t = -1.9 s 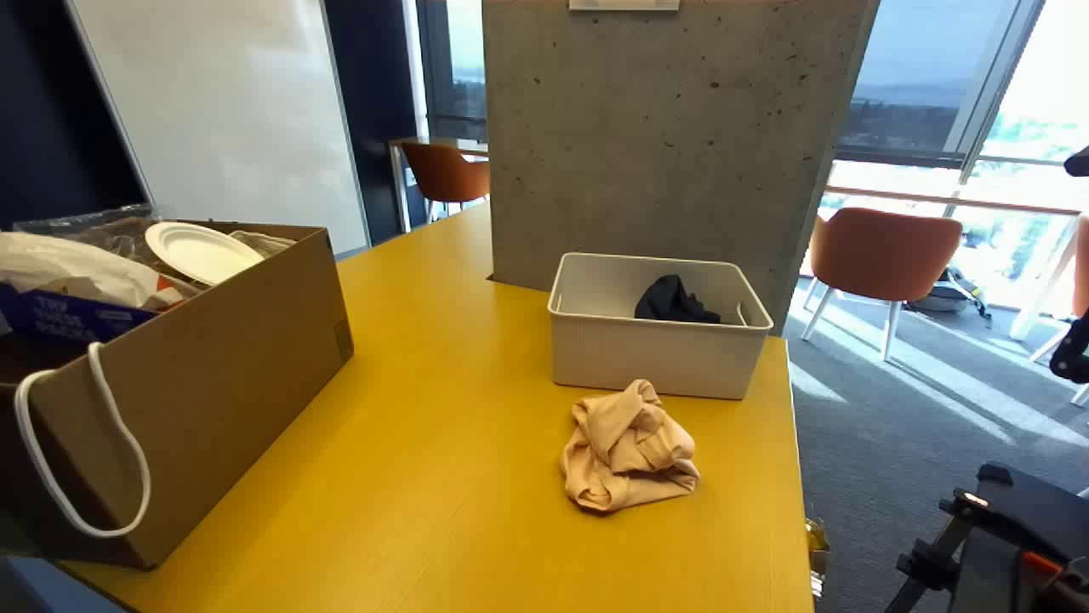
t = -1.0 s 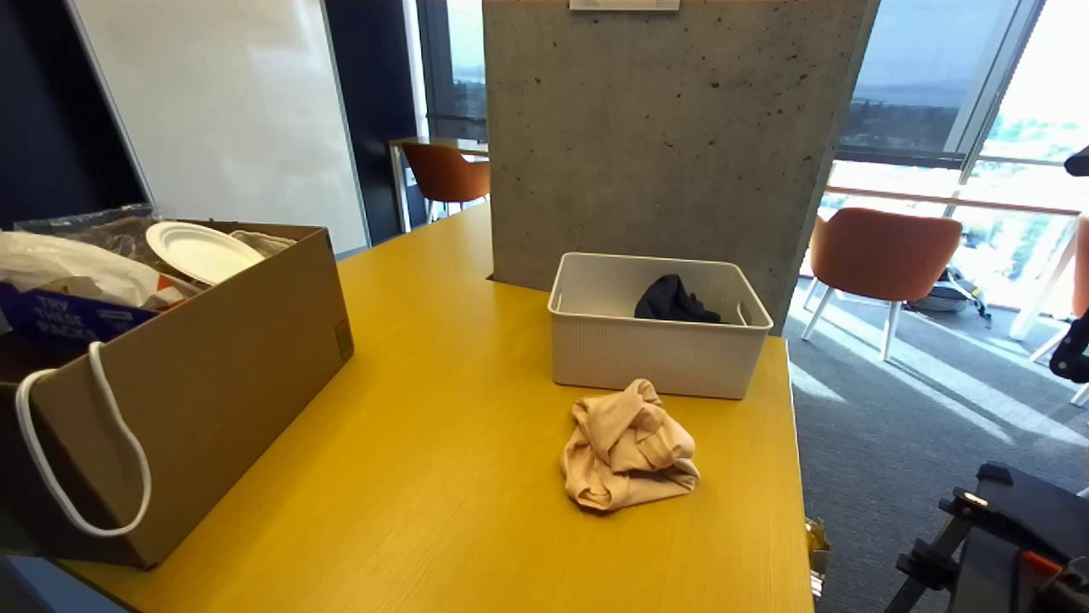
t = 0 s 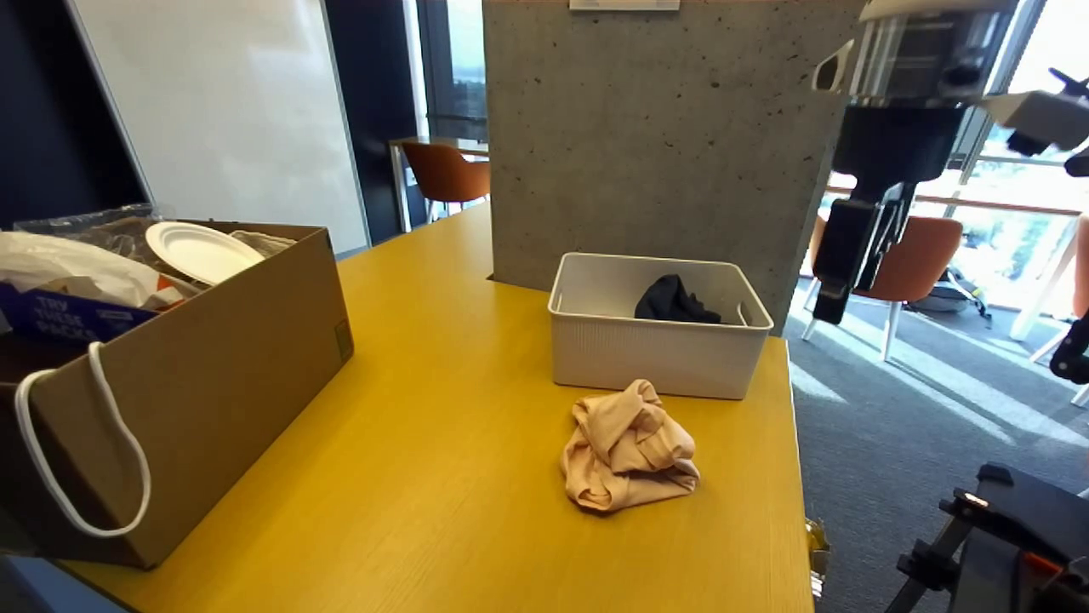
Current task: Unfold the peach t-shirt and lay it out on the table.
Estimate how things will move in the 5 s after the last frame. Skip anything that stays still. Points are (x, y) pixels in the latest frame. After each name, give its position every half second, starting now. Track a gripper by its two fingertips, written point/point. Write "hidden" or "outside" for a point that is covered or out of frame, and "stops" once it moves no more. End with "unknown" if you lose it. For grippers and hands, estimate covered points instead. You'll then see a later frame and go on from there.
gripper: (861, 284)/(833, 314) (811, 343)/(784, 378) (764, 333)/(735, 366) (741, 337)/(713, 370) (663, 358)/(636, 392) (636, 398)/(611, 435) (683, 400)/(659, 440) (688, 390)/(665, 429) (665, 391)/(645, 424) (651, 406)/(641, 423) (642, 401)/(627, 429)

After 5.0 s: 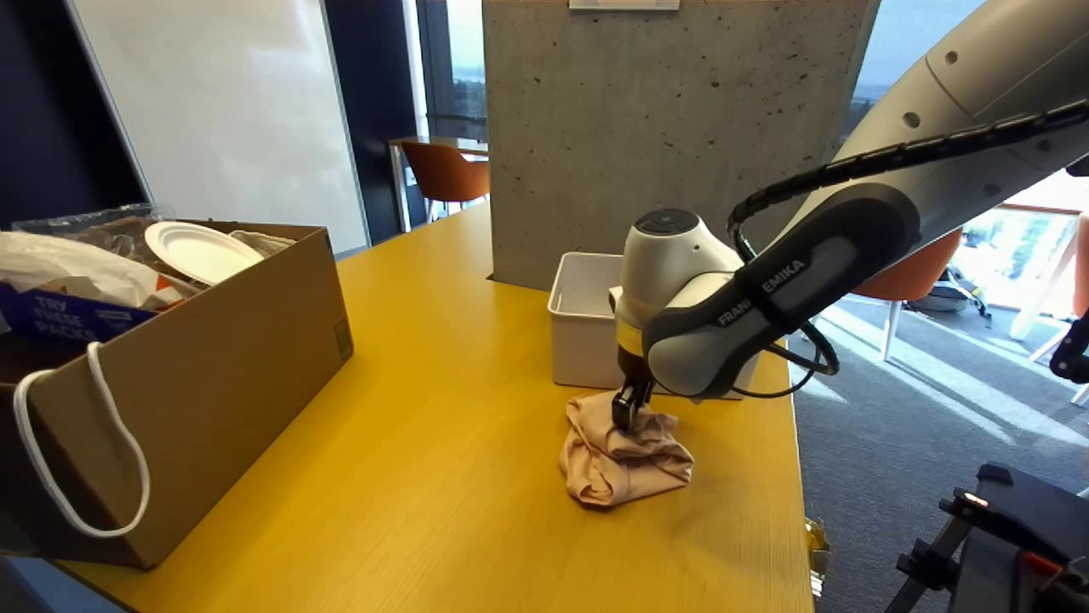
peach t-shirt: (623, 448) (619, 438) (618, 424) (621, 413) (602, 388) (547, 320) (486, 290) (426, 264) (432, 334) (457, 413) (486, 437)
gripper: (642, 401)/(627, 429) (628, 409)/(625, 413) (623, 368)/(621, 372) (631, 330)/(628, 333) (600, 275)/(597, 278) (572, 173)/(568, 175) (550, 136)/(546, 138) (458, 87)/(451, 87) (442, 158)/(435, 158) (424, 316)/(417, 317) (458, 352)/(451, 355)

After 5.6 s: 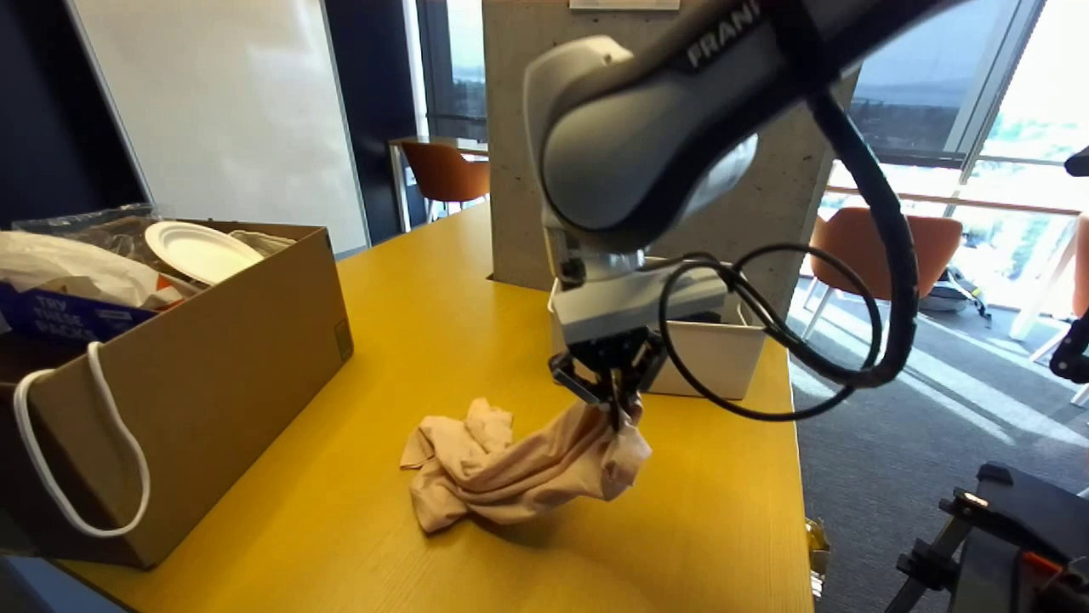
peach t-shirt: (521, 465) (590, 486) (643, 495) (643, 495) (643, 495) (643, 495) (643, 495) (643, 495) (639, 496) (625, 498) (610, 501)
gripper: (623, 420)/(616, 422) (755, 489)/(749, 490) (798, 477)/(771, 480) (811, 408)/(753, 423) (747, 343)/(701, 370) (637, 349)/(605, 386) (568, 402)/(551, 450) (550, 424)/(543, 473) (548, 447)/(546, 478) (545, 460)/(545, 463) (529, 446)/(529, 447)

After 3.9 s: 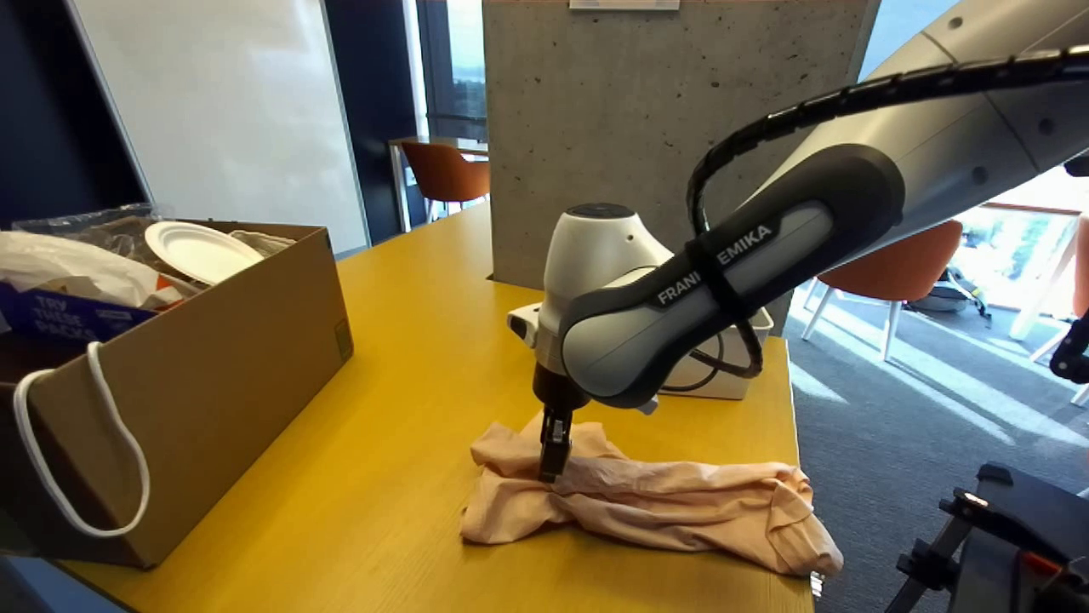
peach t-shirt: (643, 495) (629, 498) (614, 500) (600, 503) (585, 517) (569, 530) (556, 541) stops
gripper: (549, 442)/(546, 480) (545, 457)/(544, 467) (537, 450)/(537, 451) (490, 473)/(490, 474) (434, 539)/(434, 541) (433, 611)/outside (426, 598)/outside (493, 483)/(476, 535) (573, 437)/(549, 481) (579, 425)/(556, 470) (577, 515)/(561, 596)

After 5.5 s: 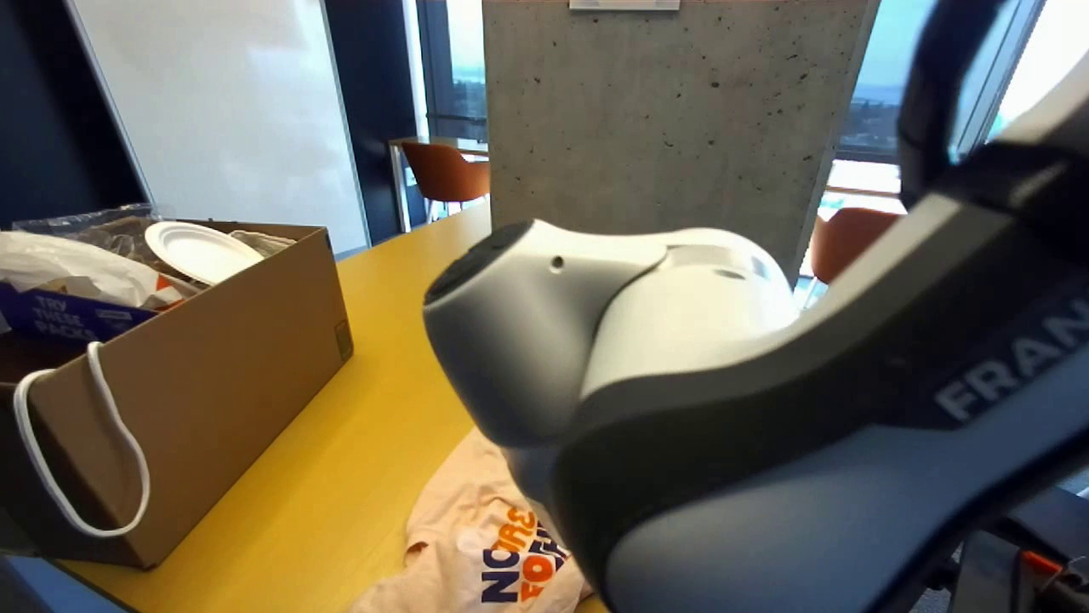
peach t-shirt: (556, 541) (556, 541) (556, 541) (556, 541) (556, 542) (555, 543) (556, 545) (559, 551) (556, 556) (549, 568) (539, 579)
gripper: (672, 573)/outside (760, 534)/outside (733, 444)/(740, 518) (694, 453)/(698, 520) (652, 468)/(656, 533) (626, 510)/(629, 552) (630, 567)/(631, 574) (663, 589)/(664, 597) (630, 596)/(631, 605) outside outside

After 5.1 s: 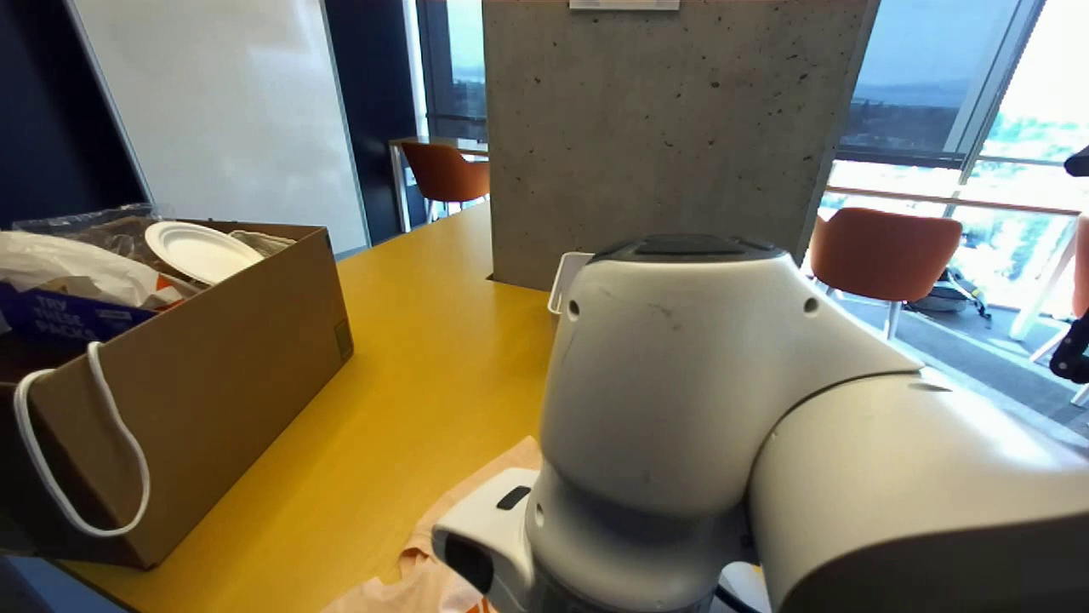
peach t-shirt: (538, 581) (538, 581) (538, 581) (538, 581) (538, 581) (539, 581) (549, 577) (580, 562) (610, 546) (626, 531) (625, 531)
gripper: outside outside (652, 609)/outside (644, 596)/outside outside outside (654, 594)/outside (676, 548)/(653, 609) (719, 515)/(694, 565) (735, 476)/(707, 520) (719, 419)/(688, 460)

